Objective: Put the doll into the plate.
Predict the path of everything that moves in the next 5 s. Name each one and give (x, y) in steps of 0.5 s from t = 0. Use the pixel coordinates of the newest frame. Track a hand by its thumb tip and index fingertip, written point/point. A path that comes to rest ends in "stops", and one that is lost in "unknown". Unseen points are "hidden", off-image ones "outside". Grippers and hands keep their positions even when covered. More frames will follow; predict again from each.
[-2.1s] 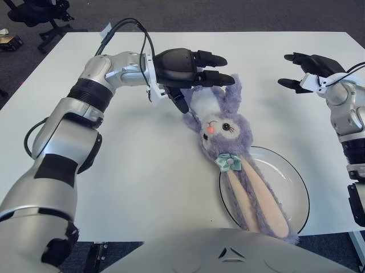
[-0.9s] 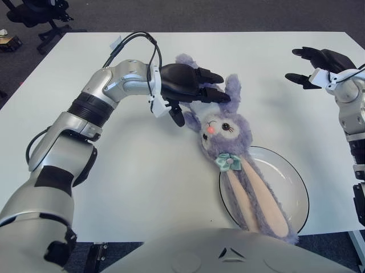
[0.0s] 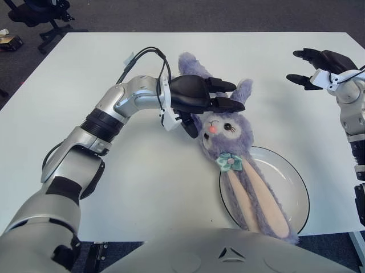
purple plush rabbit doll: (233, 146) (236, 146) (241, 144) (241, 141) (241, 138) (240, 136) (237, 132) (234, 123) (224, 115) (212, 104) (202, 94)
left robot hand: (196, 137)/(245, 108) (205, 139)/(254, 111) (214, 139)/(259, 113) (213, 135)/(255, 111) (211, 132)/(252, 108) (207, 127)/(249, 107) (204, 125)/(245, 105) (201, 122)/(236, 100) (196, 116)/(221, 90) (187, 109)/(208, 80) (179, 100)/(197, 68)
right robot hand: (287, 77)/(293, 53) (288, 77)/(295, 55) (287, 79)/(294, 56) (288, 80)/(295, 57) (289, 80)/(296, 58) (290, 79)/(296, 57) (291, 77)/(296, 56) (290, 80)/(293, 59) (281, 88)/(281, 66) (271, 99)/(268, 75) (263, 107)/(255, 82)

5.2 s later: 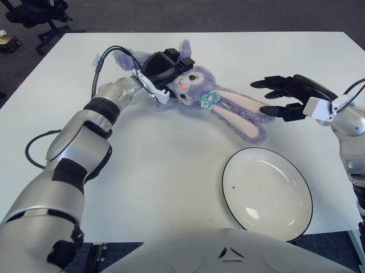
purple plush rabbit doll: (198, 90) (187, 74) (180, 62) (174, 52) (167, 41) (169, 36) (174, 32) (179, 29) (182, 28) (186, 28) (188, 29)
left robot hand: (176, 97)/(193, 64) (168, 86)/(180, 47) (163, 77)/(170, 33) (158, 70)/(162, 22) (152, 60)/(152, 10) (152, 54)/(151, 2) (154, 50)/(153, 1) (157, 47)/(155, 0) (160, 46)/(157, 0) (163, 47)/(159, 0) (164, 47)/(160, 0)
right robot hand: (260, 110)/(250, 85) (257, 117)/(247, 93) (255, 126)/(242, 101) (254, 132)/(236, 107) (254, 137)/(234, 111) (251, 149)/(231, 120) (249, 150)/(232, 122) (248, 151)/(233, 124) (247, 155)/(233, 125) stops

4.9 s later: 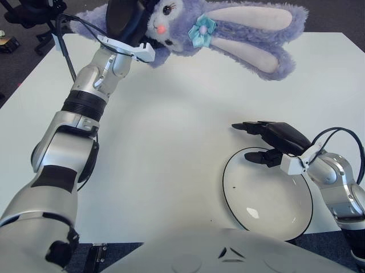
purple plush rabbit doll: (188, 28) (189, 29) (191, 30) (193, 31) (194, 31) (194, 32) (196, 33) (196, 34) (196, 35) (196, 35) (197, 38)
white plate with black rim: (267, 195) (265, 188) (262, 181) (257, 170) (243, 139) (237, 132) (233, 138) stops
left robot hand: (164, 47)/(160, 0) (165, 47)/(162, 0) (167, 48)/(164, 0) (168, 48)/(165, 0) (169, 49)/(166, 0) (169, 50)/(166, 0) (170, 50)/(168, 0) (171, 52)/(169, 0) (171, 52)/(169, 0) (170, 53)/(170, 0) (171, 55)/(173, 0)
right robot hand: (245, 156)/(232, 126) (240, 150)/(229, 121) (236, 145)/(226, 116) (233, 138)/(224, 110) (234, 129)/(228, 101) (231, 123)/(226, 97) (226, 120)/(221, 93) (224, 118)/(219, 91) (223, 118)/(218, 91) (223, 116)/(217, 89) (225, 105)/(219, 77)

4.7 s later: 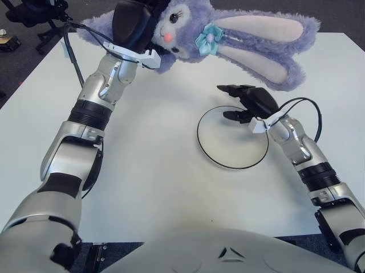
purple plush rabbit doll: (196, 35) (198, 39) (198, 41) (199, 42) (202, 45) (207, 51) (215, 60) (228, 68) (241, 73) (249, 79) (253, 87)
left robot hand: (170, 53)/(170, 0) (172, 56)/(175, 1) (173, 58)/(176, 2) (174, 58)/(178, 4) (176, 61)/(181, 6) (180, 66)/(188, 11) (189, 73)/(198, 19) (199, 80)/(211, 27) (210, 85)/(225, 33) (217, 91)/(235, 40) (221, 99)/(242, 48)
right robot hand: (223, 114)/(217, 87) (228, 99)/(220, 73) (234, 86)/(226, 63) (243, 78)/(238, 56) (256, 73)/(253, 52) (269, 70)/(271, 50) (280, 71)/(287, 53) (285, 76)/(297, 59) (286, 78)/(299, 64) stops

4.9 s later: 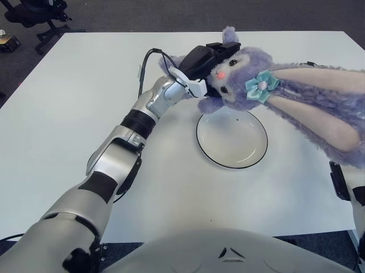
purple plush rabbit doll: (253, 84) (256, 98) (257, 108) (255, 119) (255, 125) (258, 130) (260, 133) stops
white plate with black rim: (233, 137) (233, 137) (233, 137) (233, 138) (232, 141) (234, 145) stops
left robot hand: (221, 97)/(240, 46) (224, 106)/(247, 58) (224, 111)/(251, 67) (220, 118)/(254, 77) (217, 125)/(252, 84) (217, 130)/(254, 91) (221, 133)/(260, 100) (222, 134)/(266, 96) (232, 125)/(277, 72) (245, 114)/(288, 45) (260, 94)/(302, 17)
right robot hand: (285, 79)/(299, 65) (286, 80)/(299, 66) (286, 80)/(299, 66) (286, 80)/(299, 66) (286, 80)/(300, 66) (288, 80)/(301, 65) (288, 80)/(302, 65) (288, 79)/(302, 64) (286, 80)/(300, 66) (285, 82)/(298, 68) (287, 87)/(300, 72)

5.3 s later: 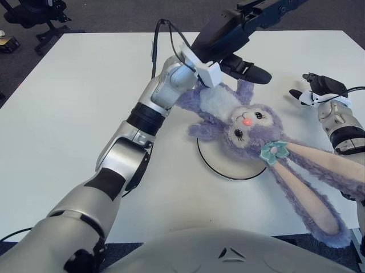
purple plush rabbit doll: (259, 135) (259, 135) (258, 135) (257, 136) (254, 138) (252, 138) (250, 138) (250, 139) (246, 138) (243, 137) (240, 138)
left robot hand: (271, 79)/(311, 0) (278, 55)/(308, 0) outside outside (117, 3)/(94, 0) (98, 15)/(101, 1) (128, 46)/(113, 32) (145, 84)/(134, 69) (149, 91)/(139, 74) (152, 99)/(144, 81) (154, 101)/(146, 82)
right robot hand: (289, 91)/(303, 76) (287, 91)/(301, 77) (285, 90)/(297, 77) (282, 90)/(294, 78) (271, 90)/(281, 78) (269, 89)/(278, 77) (264, 88)/(273, 76) (261, 88)/(269, 76) (260, 85)/(262, 76) (258, 86)/(260, 79) (255, 91)/(257, 79)

